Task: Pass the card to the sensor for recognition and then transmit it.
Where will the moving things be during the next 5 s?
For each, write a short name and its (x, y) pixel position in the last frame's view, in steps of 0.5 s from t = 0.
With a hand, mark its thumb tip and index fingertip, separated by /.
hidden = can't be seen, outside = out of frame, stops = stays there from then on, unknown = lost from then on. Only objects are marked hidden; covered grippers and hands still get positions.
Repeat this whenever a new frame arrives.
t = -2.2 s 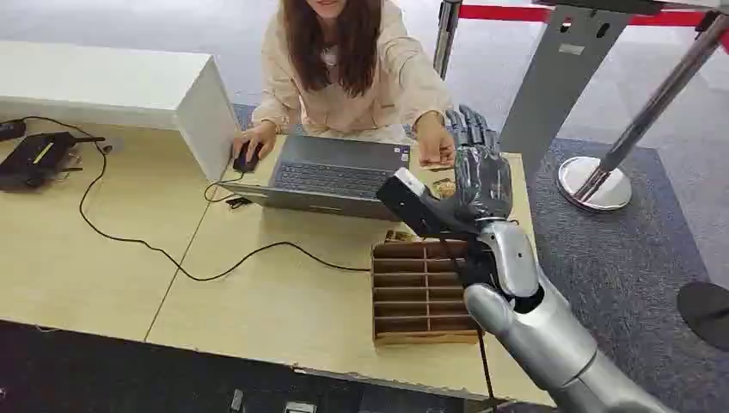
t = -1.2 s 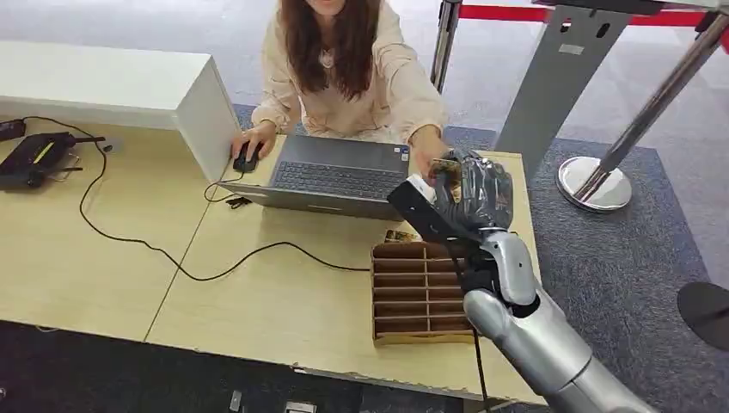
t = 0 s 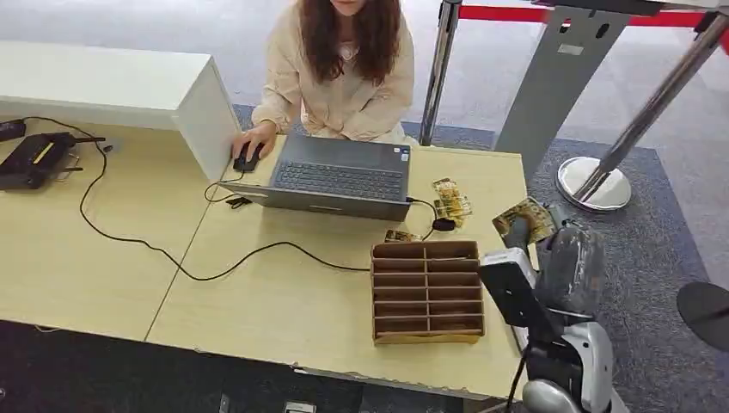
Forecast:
yellow patterned card: (524, 222) (523, 281) (533, 301) (536, 319) (537, 323) (562, 274) (580, 173) (537, 116) (485, 128) (449, 129) (428, 140)
robot hand: (521, 221)/(540, 212) (519, 278)/(535, 272) (527, 299)/(541, 293) (525, 316)/(538, 310) (525, 319)/(536, 314) (557, 270)/(568, 264) (576, 172)/(585, 160) (531, 117)/(538, 102) (479, 129)/(485, 113) (451, 153)/(470, 102) (427, 183)/(467, 99)
human hand on the right: outside outside outside outside outside outside (397, 106)/(398, 116) (463, 122)/(502, 109) (458, 131)/(487, 107) (444, 131)/(460, 128) (432, 135)/(442, 152)

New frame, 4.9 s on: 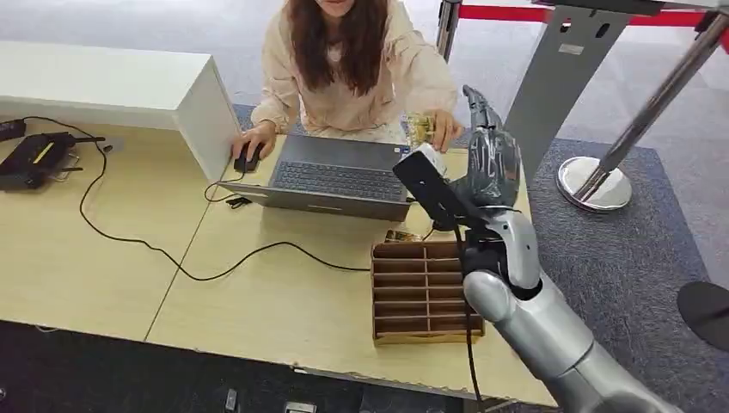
yellow patterned card: (423, 128) (449, 188) stops
robot hand: (433, 173)/(466, 88) (403, 224)/(473, 141) (452, 323)/(487, 299) (431, 343)/(487, 290) (423, 349)/(492, 273) (465, 304)/(517, 224) (489, 265)/(517, 186) (449, 254)/(438, 200) (437, 260)/(425, 232) (436, 257)/(416, 203) (451, 252)/(434, 203)
human hand on the right: (429, 129)/(440, 147) (443, 161)/(450, 172) (341, 133)/(343, 139) outside outside outside outside outside outside outside outside

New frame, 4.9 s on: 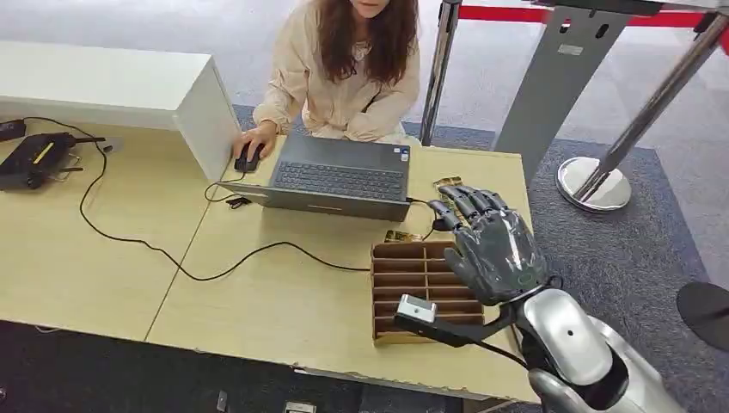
robot hand: (449, 252)/(431, 203) (461, 252)/(447, 203) (470, 251)/(459, 203) (472, 255)/(463, 207) (471, 258)/(462, 214) (466, 266)/(457, 221) (461, 270)/(451, 226) (460, 276)/(452, 233) (460, 283)/(452, 238) (459, 281)/(449, 236) (456, 281)/(445, 234)

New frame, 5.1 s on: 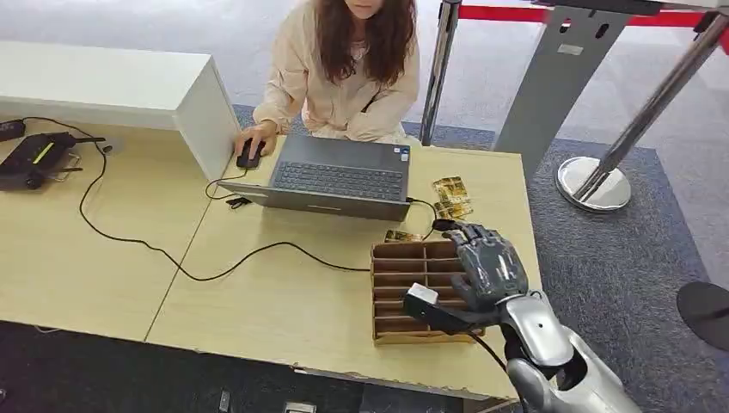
robot hand: (456, 281)/(444, 234) (453, 278)/(443, 234) (452, 278)/(443, 234) (452, 278)/(443, 235) (453, 277)/(445, 236) (454, 276)/(447, 238) (455, 277)/(450, 241) (458, 272)/(455, 246) (459, 266)/(457, 251) (459, 265)/(457, 251) (466, 256)/(465, 242)

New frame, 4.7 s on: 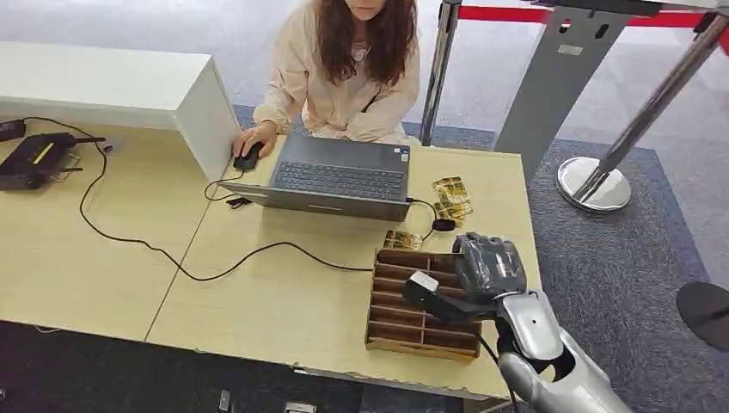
yellow patterned card: (454, 259) (462, 246) (474, 243) (483, 212) (532, 145) (532, 114) (492, 121) (472, 124) (470, 128) (475, 128) (460, 180)
wooden slotted organizer: (425, 302) (429, 284) stops
robot hand: (459, 265)/(457, 251) (470, 250)/(470, 236) (486, 248)/(481, 233) (505, 218)/(500, 203) (552, 154)/(544, 141) (544, 123)/(539, 108) (499, 129)/(492, 116) (477, 135)/(470, 122) (474, 139)/(468, 128) (474, 143)/(470, 124) (473, 148)/(513, 78)
human hand on the right: outside outside outside outside (474, 121)/(466, 141) (493, 50)/(536, 99) (481, 119)/(499, 111) (467, 105)/(481, 114) (461, 123)/(473, 121) (470, 120)/(486, 117) (458, 167)/(472, 171)

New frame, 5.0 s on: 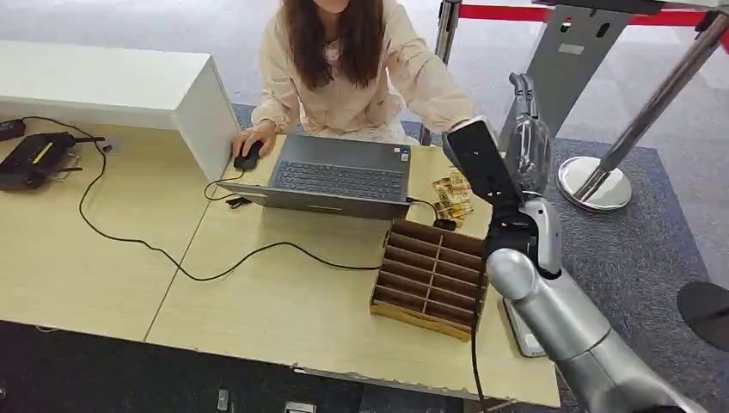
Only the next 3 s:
yellow patterned card: (460, 180) (452, 194) stops
robot hand: (473, 148)/(513, 78) (501, 154)/(516, 119) (526, 186)/(486, 142) (535, 220)/(461, 165) (481, 257)/(455, 186) (428, 295)/(449, 208) (385, 325)/(444, 225)
human hand on the left: (260, 154)/(243, 155) (260, 154)/(243, 155) (260, 154)/(243, 155) (274, 156)/(259, 157) (348, 163)/(343, 165) (422, 171)/(426, 174) (481, 177)/(493, 180)
human hand on the right: (458, 167)/(472, 171) (401, 130)/(410, 144) outside outside outside outside outside

